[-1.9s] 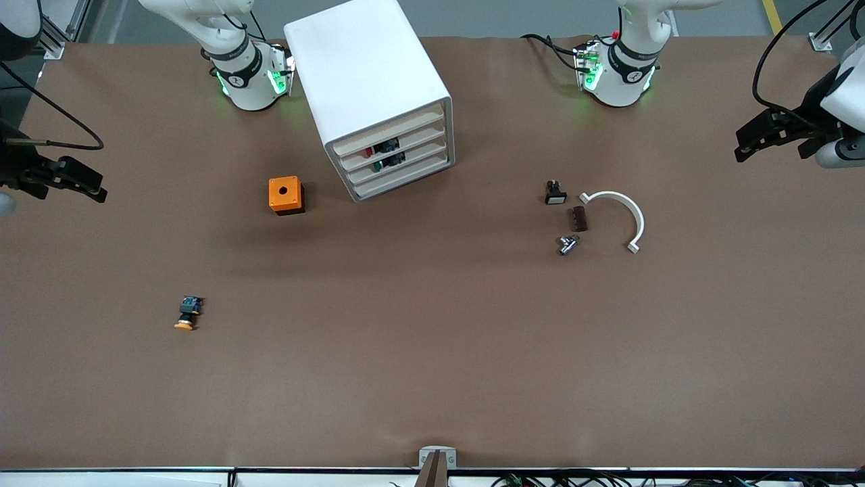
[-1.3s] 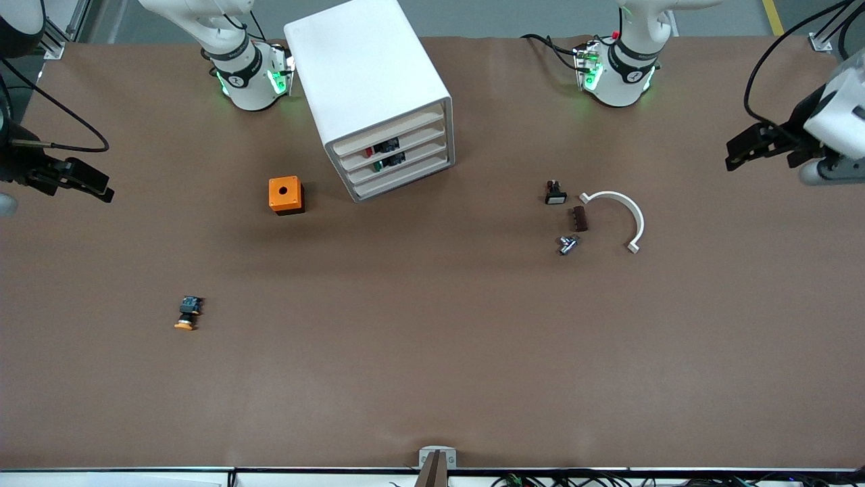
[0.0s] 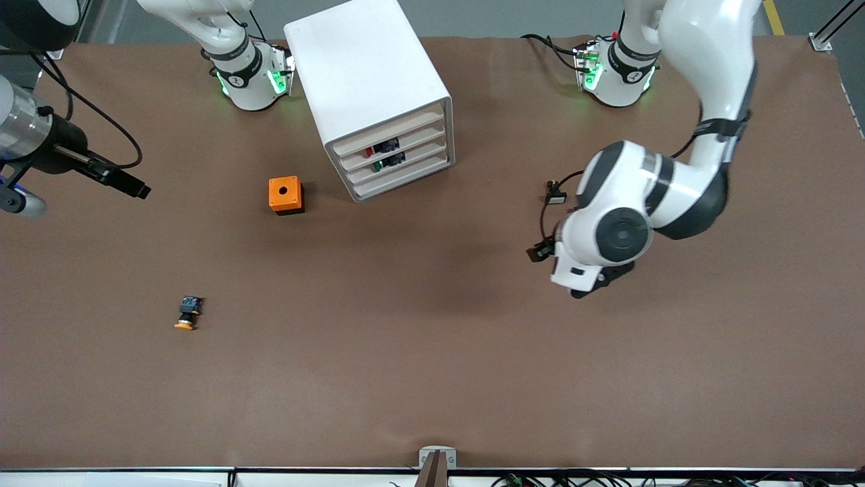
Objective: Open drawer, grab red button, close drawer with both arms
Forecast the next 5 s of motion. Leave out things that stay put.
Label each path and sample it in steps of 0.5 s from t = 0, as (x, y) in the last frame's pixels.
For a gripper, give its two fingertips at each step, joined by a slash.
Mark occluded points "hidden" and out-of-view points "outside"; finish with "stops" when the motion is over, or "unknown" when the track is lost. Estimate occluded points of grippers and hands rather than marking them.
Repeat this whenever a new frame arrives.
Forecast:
white drawer: (374, 110) (374, 110) (374, 110) (374, 110) (374, 110) (374, 110) (383, 125) (394, 145) (402, 162) (406, 172) (407, 176)
red push button with black body: (383, 146) (383, 146) (383, 146) (383, 146) (383, 146) (383, 146) (392, 162) (404, 183) (414, 199) (415, 211) (409, 216)
robot's left gripper: (536, 247)/(572, 226) (480, 223)/(498, 189) (449, 198)/(448, 163) (434, 180)/(424, 153) (428, 158)/(421, 137) (423, 151)/(416, 133) (419, 138)/(416, 130) (435, 169)/(434, 165) (449, 192)/(448, 188) (458, 206)/(457, 196) (470, 223)/(466, 196)
robot's right gripper: (106, 170)/(147, 193) (164, 154)/(194, 187) (214, 139)/(241, 176) (245, 136)/(275, 170) (282, 130)/(309, 167) (321, 147)/(344, 187) (362, 164)/(380, 204) (375, 176)/(392, 215) (393, 198)/(410, 234) (410, 190)/(427, 224) (416, 188)/(433, 220)

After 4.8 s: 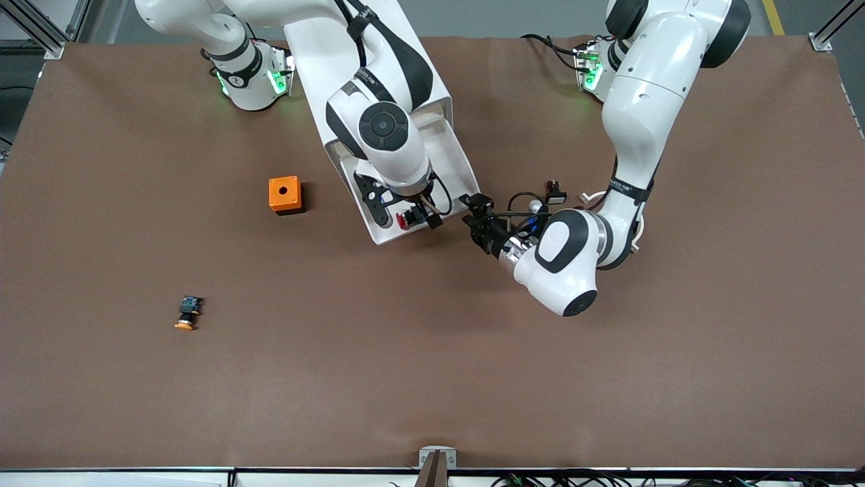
white drawer: (407, 176) (407, 176) (407, 176) (407, 176) (407, 176) (407, 176) (404, 170) (392, 146) (380, 121) (374, 110) (374, 110)
red push button with black body: (412, 216) (404, 215) (396, 215) (379, 219) (312, 253) (251, 287) (211, 314) (213, 322) (217, 324) stops
robot's left gripper: (464, 214)/(461, 196) (487, 238)/(483, 206) (515, 260)/(515, 225) (516, 279)/(523, 242) (498, 283)/(515, 250) (460, 256)/(488, 232) (433, 230)/(465, 212) (407, 207)/(440, 193) (390, 178)/(423, 164) (387, 171)/(419, 155) (413, 215)/(442, 194)
robot's right gripper: (416, 186)/(434, 219) (417, 191)/(432, 219) (419, 200)/(426, 214) (394, 198)/(403, 213) (326, 228)/(340, 239) (231, 266)/(248, 271) (206, 295)/(222, 298) (210, 304)/(225, 306) (211, 310)/(227, 312) (163, 325)/(203, 325) (93, 279)/(142, 280)

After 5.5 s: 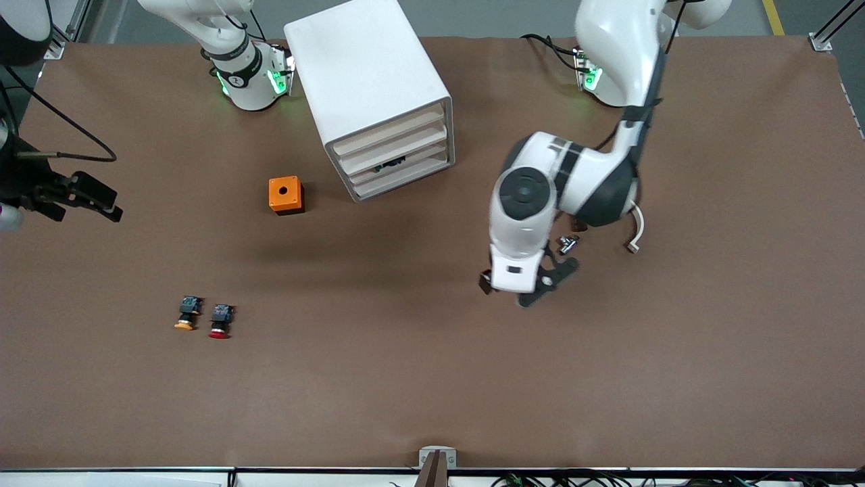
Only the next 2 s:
robot's left gripper: (498, 288)/(531, 263) (613, 301)/(652, 274) (687, 260)/(734, 241) (694, 208)/(742, 195) (691, 170)/(745, 161)
robot's right gripper: (65, 216)/(118, 216) (57, 192)/(109, 197) stops

